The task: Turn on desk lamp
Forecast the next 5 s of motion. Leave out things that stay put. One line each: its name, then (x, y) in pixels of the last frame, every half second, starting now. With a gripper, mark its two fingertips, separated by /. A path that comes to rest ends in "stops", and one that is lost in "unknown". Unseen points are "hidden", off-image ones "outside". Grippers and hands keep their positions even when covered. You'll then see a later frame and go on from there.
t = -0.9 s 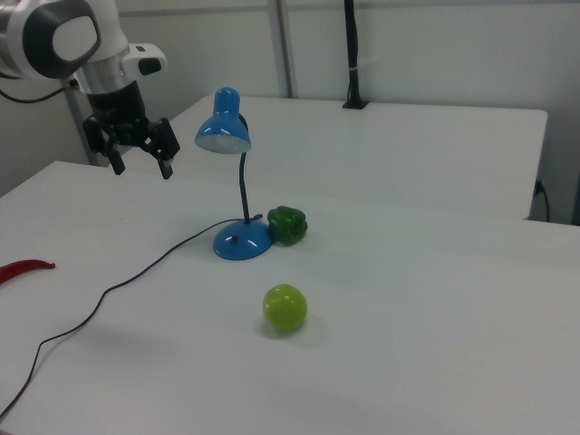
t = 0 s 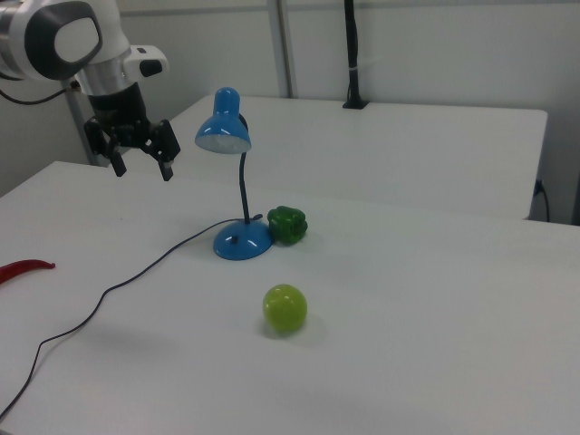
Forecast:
robot gripper: (121, 175)/(168, 179) (131, 184)/(161, 187) (141, 193)/(154, 194) (158, 202)/(161, 202) (183, 213)/(186, 212) (203, 221)/(207, 220) (217, 227)/(220, 226) (231, 232)/(234, 231) (232, 235)/(236, 235) stops

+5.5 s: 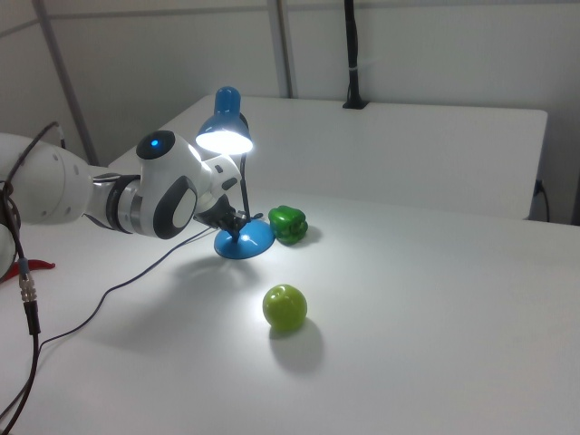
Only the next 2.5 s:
robot gripper: (234, 240)/(237, 239) (197, 230)/(220, 232) (160, 219)/(202, 224) (127, 195)/(168, 205) (111, 180)/(154, 189) (111, 174)/(158, 179)

